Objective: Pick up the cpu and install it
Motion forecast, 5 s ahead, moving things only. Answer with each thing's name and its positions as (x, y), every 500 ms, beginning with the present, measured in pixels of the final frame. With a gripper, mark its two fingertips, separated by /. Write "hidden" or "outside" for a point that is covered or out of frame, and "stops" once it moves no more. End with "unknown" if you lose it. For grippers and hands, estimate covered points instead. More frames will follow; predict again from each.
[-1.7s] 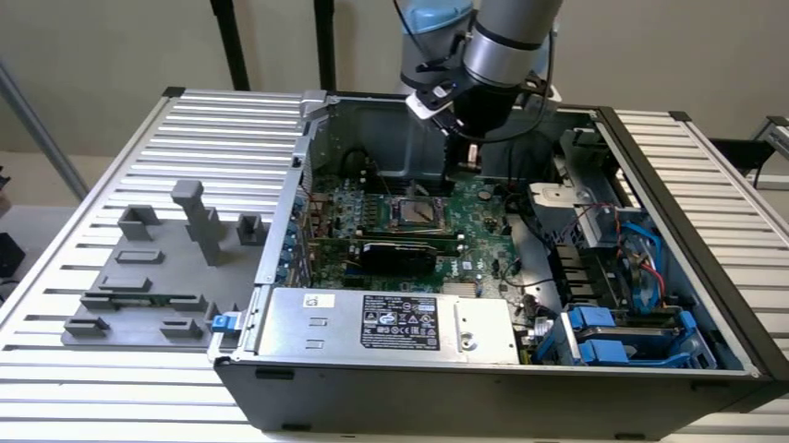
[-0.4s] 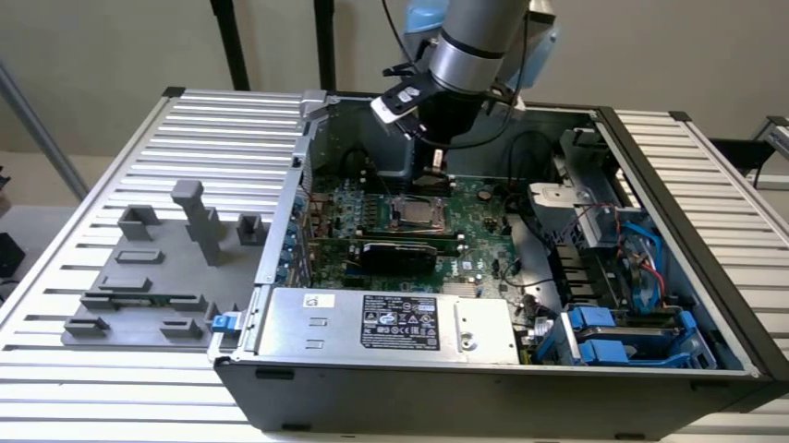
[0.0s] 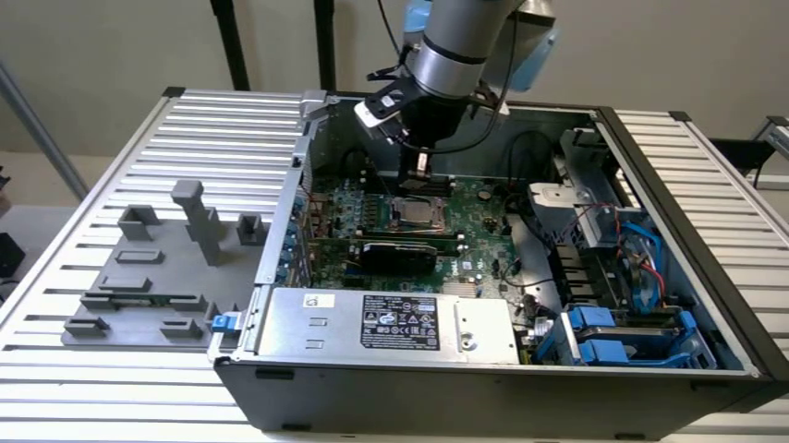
gripper: (400, 195)/(400, 195) (394, 199)/(394, 199) (394, 204)/(394, 203) (394, 208)/(394, 208) (393, 211)/(393, 210) (393, 212)/(393, 212) (393, 212)/(393, 212) (391, 210)/(391, 210) (385, 209)/(385, 208) stops

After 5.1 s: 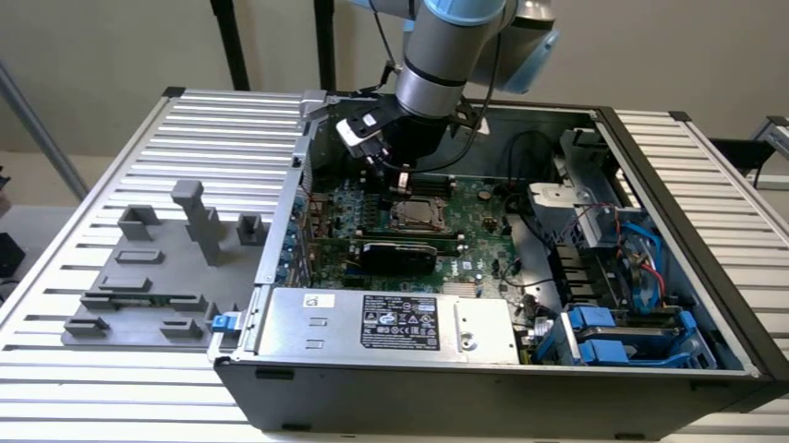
gripper: (384, 208)/(384, 207) (384, 208)/(384, 207) (381, 206)/(381, 206) (377, 202)/(377, 202) (372, 200)/(372, 200) (365, 200)/(365, 200) (361, 199)/(361, 199) (361, 198)/(361, 198) (361, 196)/(361, 196) (362, 193)/(362, 192) (362, 189)/(362, 189)

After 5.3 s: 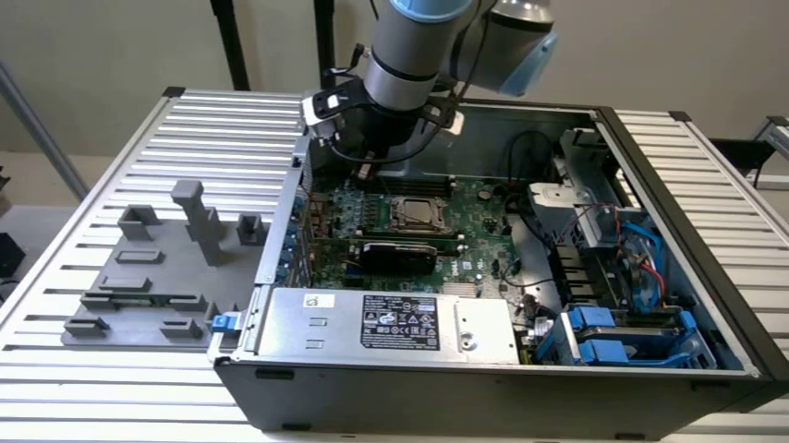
thin metal socket lever: (382, 180) (382, 180) (382, 180) (383, 180) (383, 180) (386, 179) (388, 178) (389, 178) (393, 178) (401, 180) (409, 183)
gripper: (363, 187)/(363, 187) (364, 185)/(364, 185) (365, 182)/(365, 182) (365, 177)/(365, 176) (366, 172)/(366, 171) (367, 168)/(368, 167) (370, 167)/(370, 166) (373, 167)/(373, 166) (380, 167)/(380, 166) (391, 167)/(391, 167) (396, 169)/(396, 169)

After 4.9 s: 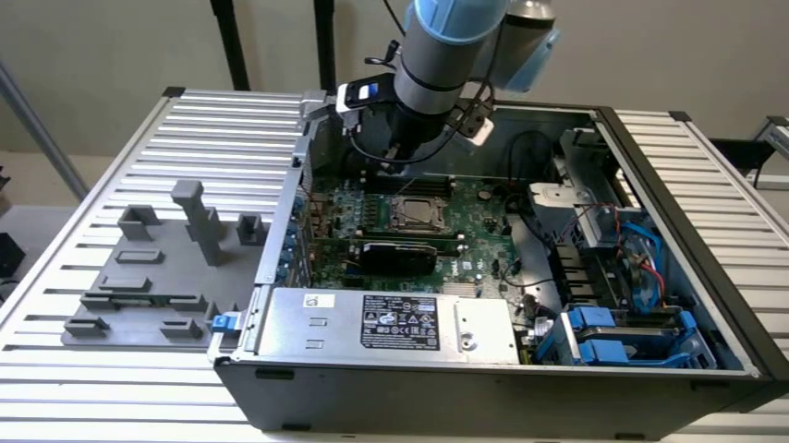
gripper: (396, 168)/(396, 168) (396, 173)/(396, 172) (396, 178)/(396, 177) (396, 182)/(396, 182) (396, 186)/(396, 185) (396, 186)/(396, 186) (396, 187)/(396, 187) (396, 188)/(396, 188) (397, 190)/(397, 189) (399, 191)/(400, 191) (404, 192)/(404, 192)

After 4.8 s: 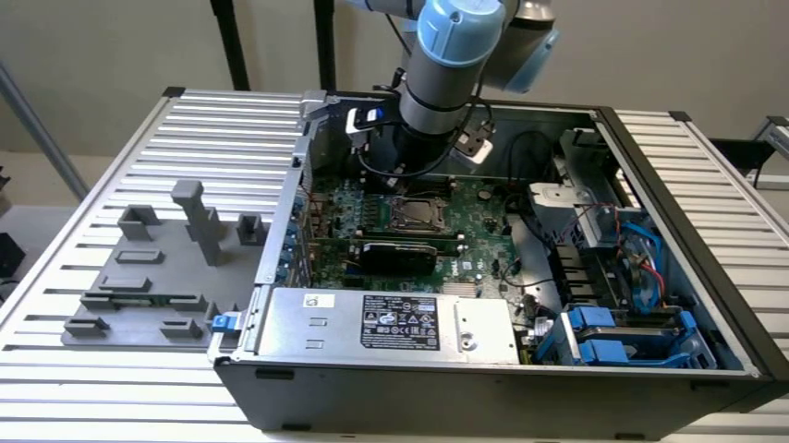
gripper: (402, 192)/(402, 191) (407, 192)/(407, 192) (408, 192)/(408, 191) (410, 191)/(410, 191) (412, 191)/(412, 191) (414, 191)/(414, 191) (416, 192)/(416, 191) (418, 193)/(418, 192) stops

